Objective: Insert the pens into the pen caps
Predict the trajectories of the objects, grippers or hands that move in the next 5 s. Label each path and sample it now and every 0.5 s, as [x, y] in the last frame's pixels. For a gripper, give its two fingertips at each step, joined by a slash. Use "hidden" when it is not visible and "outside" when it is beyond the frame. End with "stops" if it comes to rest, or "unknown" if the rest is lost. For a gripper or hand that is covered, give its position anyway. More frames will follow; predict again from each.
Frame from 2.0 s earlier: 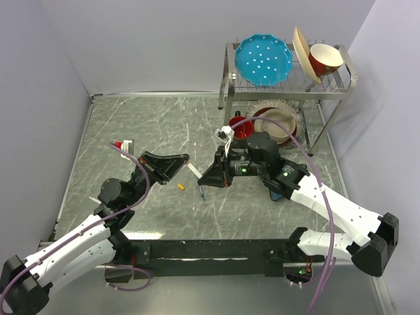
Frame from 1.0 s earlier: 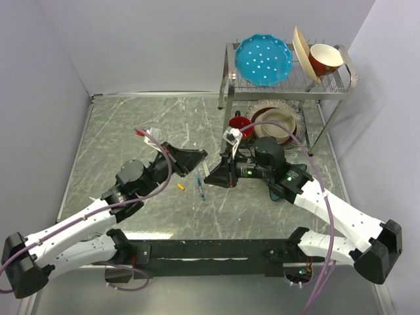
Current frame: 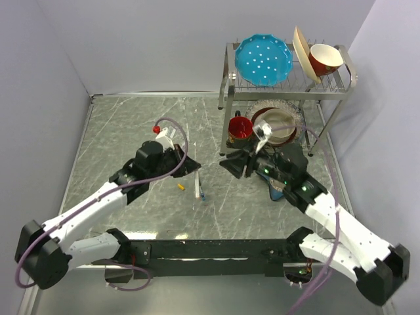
white pen with yellow end: hidden [101, 203] hidden [101, 203] [101, 203] [101, 203] [101, 203] [101, 202] [103, 199] [120, 193] [149, 184]
robot's left gripper: [199, 165]/[199, 165] [190, 166]/[191, 165] [188, 177]/[190, 176] [164, 167]/[174, 161] [104, 191]/[111, 177] [95, 203]/[101, 185] [98, 205]/[101, 195] [97, 203]/[101, 193] [96, 202]/[98, 195] [99, 195]/[100, 195] [149, 179]/[149, 179]
robot's right gripper: [219, 162]/[226, 156] [231, 178]/[240, 169] [232, 177]/[241, 168] [233, 179]/[241, 170] [232, 181]/[241, 171] [231, 182]/[240, 172] [231, 183]/[239, 173] [232, 183]/[240, 173] [232, 183]/[240, 173] [231, 181]/[239, 172] [225, 177]/[234, 171]

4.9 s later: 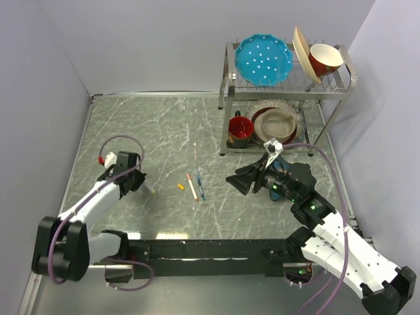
white pen with yellow end: [146, 184] [175, 182] [196, 180] [197, 178] [206, 174] [231, 171] [250, 172] [261, 172] [264, 171] [266, 172] [270, 172]
robot's left gripper: [142, 180]/[142, 180] [185, 173]/[185, 173] [194, 171]/[194, 171] [197, 170]/[197, 170] [191, 171]/[199, 168] [179, 153]/[190, 165] [186, 176]/[185, 189] [186, 182]/[184, 192] [184, 182]/[183, 190] [182, 182]/[182, 186] [180, 182]/[180, 186]
robot's right gripper: [227, 177]/[235, 170] [209, 186]/[217, 181] [196, 189]/[203, 184] [193, 185]/[197, 182] [200, 180]/[200, 180] [225, 176]/[226, 175] [246, 175]/[247, 174] [254, 174]/[255, 173] [257, 174]/[258, 173] [258, 174]/[259, 173] [262, 174]/[263, 174]

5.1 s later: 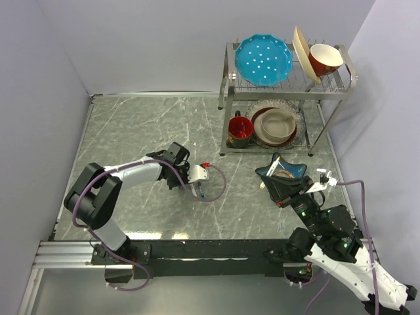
white pen with yellow end: [270, 173] [272, 174] [249, 175] [214, 187] [200, 190] [195, 189] [193, 187] [190, 185] [192, 180] [196, 185] [197, 189]
yellow pen cap: hidden hidden [183, 157] [189, 162] [188, 164] [187, 164] [186, 166] [185, 167] [187, 165] [191, 170] [192, 173]
robot's left gripper: [180, 183]/[180, 185] [181, 185]/[182, 187] [183, 157]/[184, 158] [191, 161]/[192, 162] [187, 162]/[188, 162] [186, 162]/[186, 162] [186, 163]/[186, 163] [185, 165]/[185, 165] [182, 169]/[188, 172] [185, 165]/[189, 172] [190, 165]/[193, 172]
robot's right gripper: [262, 175]/[263, 174] [264, 176]/[265, 175] [246, 179]/[246, 178] [209, 196]/[210, 195] [196, 197]/[197, 196] [193, 197]/[193, 196] [190, 193]/[191, 193] [188, 189]/[189, 188] [188, 186]/[189, 185] [193, 193]/[194, 192] [195, 196]/[195, 195]

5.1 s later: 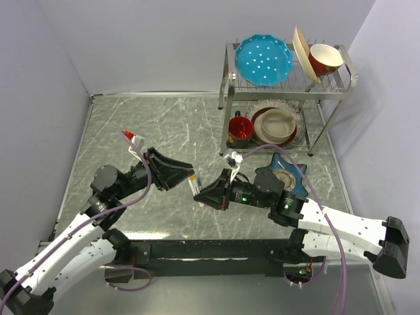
white pen with yellow end: [198, 190] [195, 188] [191, 184] [195, 181] [198, 177] [202, 174] [206, 173] [206, 178] [199, 185] [173, 185] [168, 189]
yellow pen cap: [192, 175] [189, 174] [185, 170] [186, 167] [190, 163] [195, 161] [200, 160] [202, 163] [197, 169] [170, 171] [166, 176]
robot's left gripper: [191, 165]/[193, 170] [192, 172]/[192, 172] [186, 164]/[186, 164] [188, 163]/[188, 163] [190, 159]/[190, 159] [198, 152]/[198, 152] [199, 153]/[200, 153] [206, 154]/[206, 154] [200, 163]/[200, 163] [166, 167]/[166, 166] [165, 175]/[166, 175]
robot's right gripper: [194, 196]/[195, 195] [194, 198]/[194, 197] [189, 188]/[190, 186] [196, 184]/[197, 182] [197, 177]/[198, 176] [198, 174]/[198, 172] [203, 175]/[204, 173] [205, 178]/[205, 177] [213, 170]/[218, 164] [228, 177]/[240, 168] [237, 172]/[252, 168]

